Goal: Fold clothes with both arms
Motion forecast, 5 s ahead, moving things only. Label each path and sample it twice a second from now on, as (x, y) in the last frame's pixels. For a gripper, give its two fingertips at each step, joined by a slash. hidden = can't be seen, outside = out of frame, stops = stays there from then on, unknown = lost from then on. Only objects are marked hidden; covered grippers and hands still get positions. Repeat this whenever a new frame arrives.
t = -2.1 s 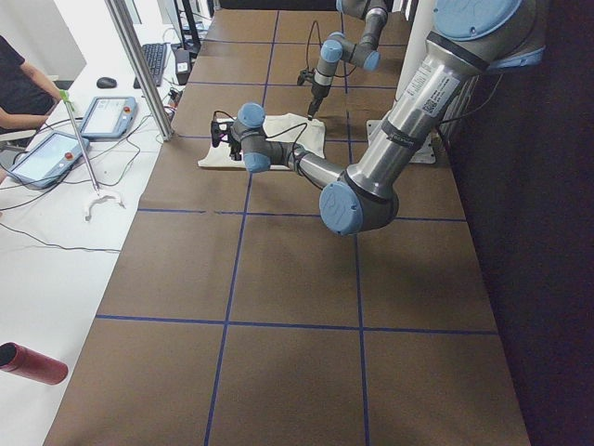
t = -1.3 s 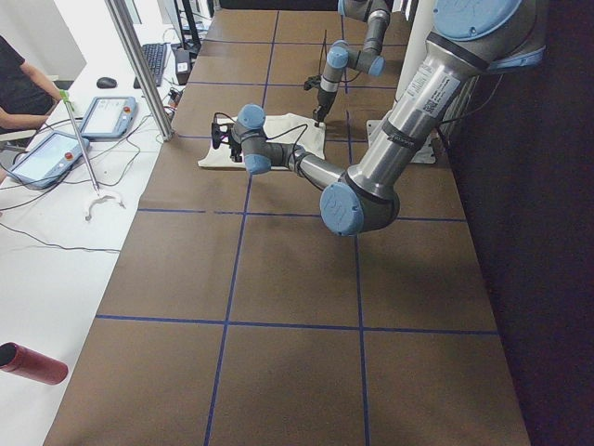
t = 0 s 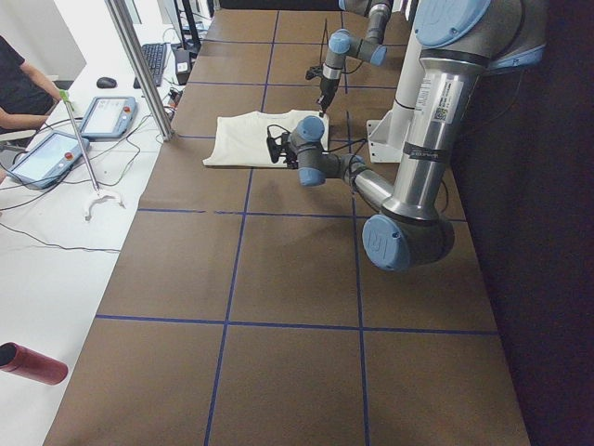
cream garment: (270, 140) (270, 140) (270, 140) (270, 140) (271, 139) (279, 137) (289, 134) (294, 131) (287, 132) (280, 133) (278, 133)
robot's left gripper: (286, 162)/(283, 153) (323, 163)/(319, 155) (331, 164)/(326, 155) (332, 169)/(327, 159) (331, 165)/(328, 159) (330, 152)/(330, 151) (337, 145)/(337, 144) (340, 125)/(340, 124) (301, 124)/(301, 124) (266, 134)/(266, 133) (257, 138)/(257, 137)
robot's right gripper: (322, 117)/(322, 117) (322, 117)/(323, 117) (322, 116)/(322, 116) (322, 116)/(323, 115) (323, 114)/(323, 114) (323, 112)/(323, 112) (336, 98)/(336, 98) (342, 90)/(342, 90) (308, 90)/(308, 90) (278, 98)/(278, 97) (270, 105)/(270, 105)

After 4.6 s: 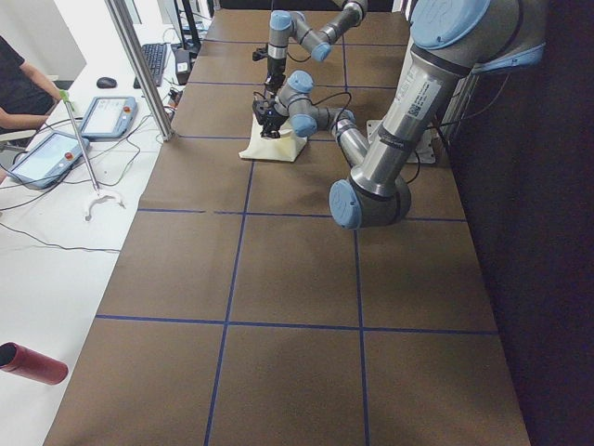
robot's left gripper: (263, 136)/(262, 136) (254, 136)/(254, 135) (262, 143)/(262, 142) (270, 149)/(270, 149) (280, 149)/(280, 149) (298, 146)/(298, 145) (313, 144)/(313, 144) (315, 138)/(315, 138) (298, 130)/(298, 130) (301, 143)/(301, 143) (303, 153)/(303, 153)
robot's right gripper: (274, 101)/(274, 100) (270, 105)/(270, 105) (270, 106)/(270, 106) (269, 106)/(269, 106) (269, 106)/(269, 106) (269, 106)/(269, 106) (268, 106)/(269, 106) (266, 105)/(267, 105) (259, 98)/(268, 94) stops

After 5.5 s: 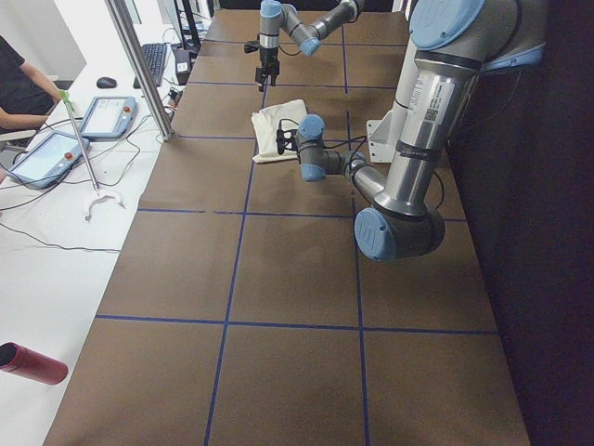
robot's left gripper: (299, 153)/(299, 153) (279, 173)/(279, 173) (238, 223)/(238, 223) (233, 277)/(236, 270) (251, 303)/(262, 272) (261, 307)/(271, 277) (267, 316)/(275, 285) (266, 326)/(273, 294) (263, 325)/(271, 293) (265, 327)/(272, 294) (267, 329)/(274, 297)
robot's right gripper: (262, 93)/(273, 87) (269, 66)/(275, 60) (276, 25)/(277, 18) (285, 11)/(284, 3) (293, 12)/(293, 4) stops

